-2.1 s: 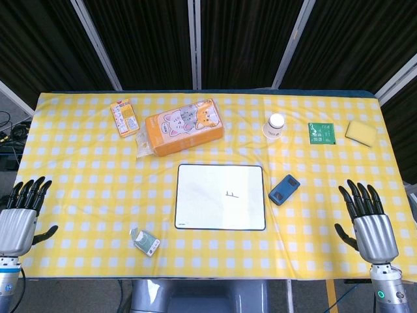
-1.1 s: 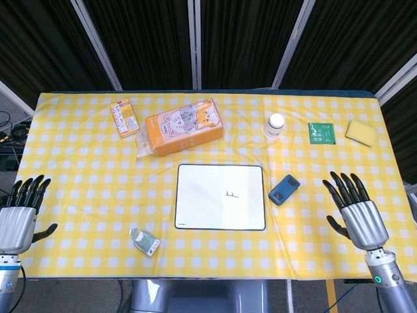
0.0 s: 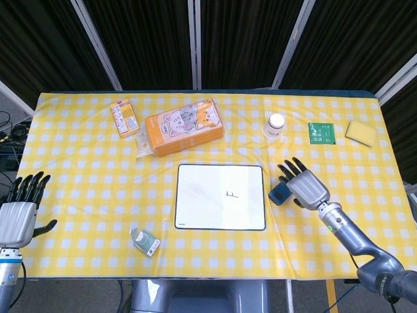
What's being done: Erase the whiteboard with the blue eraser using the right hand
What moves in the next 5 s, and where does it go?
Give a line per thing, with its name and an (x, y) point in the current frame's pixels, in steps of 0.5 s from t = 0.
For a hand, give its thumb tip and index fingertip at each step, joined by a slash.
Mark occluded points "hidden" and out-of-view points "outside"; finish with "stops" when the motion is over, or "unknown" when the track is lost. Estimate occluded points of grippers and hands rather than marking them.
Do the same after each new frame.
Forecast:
blue eraser: (284, 190) (284, 190) (284, 190) (284, 191) (283, 191) (275, 191) (258, 195) (234, 204) (218, 209) (216, 207) (220, 203)
right hand: (295, 200)/(279, 177) (292, 203)/(274, 179) (288, 203)/(273, 182) (287, 203)/(273, 182) (286, 204)/(272, 183) (278, 204)/(266, 182) (259, 208)/(249, 185) (237, 216)/(225, 194) (221, 220)/(207, 199) (218, 217)/(205, 196) (222, 214)/(210, 193)

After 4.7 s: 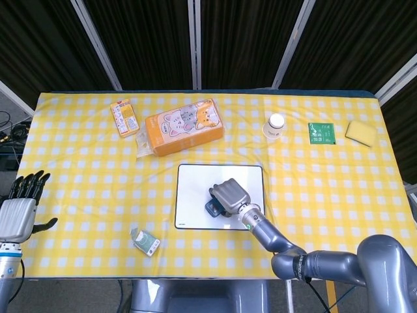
blue eraser: (220, 203) (220, 203) (217, 205) (219, 203) (231, 193) (218, 206) (210, 215) (214, 206) (227, 193) (245, 185) (243, 185)
right hand: (223, 214)/(210, 192) (222, 215)/(210, 193) (220, 216)/(208, 194) (222, 214)/(210, 192) (233, 204)/(223, 183) (220, 217)/(209, 195) (213, 226)/(200, 204) (216, 217)/(205, 195) (229, 204)/(220, 183) (245, 196)/(238, 173) (243, 196)/(236, 174)

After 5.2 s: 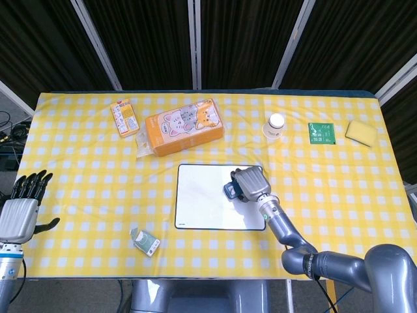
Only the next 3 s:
blue eraser: (239, 187) (220, 193) (223, 192) (240, 183) (255, 173) (267, 177) (289, 190)
right hand: (239, 198)/(232, 176) (221, 204)/(212, 183) (223, 203)/(216, 181) (239, 194)/(233, 172) (253, 185)/(250, 162) (265, 189)/(261, 166) (286, 202)/(285, 179)

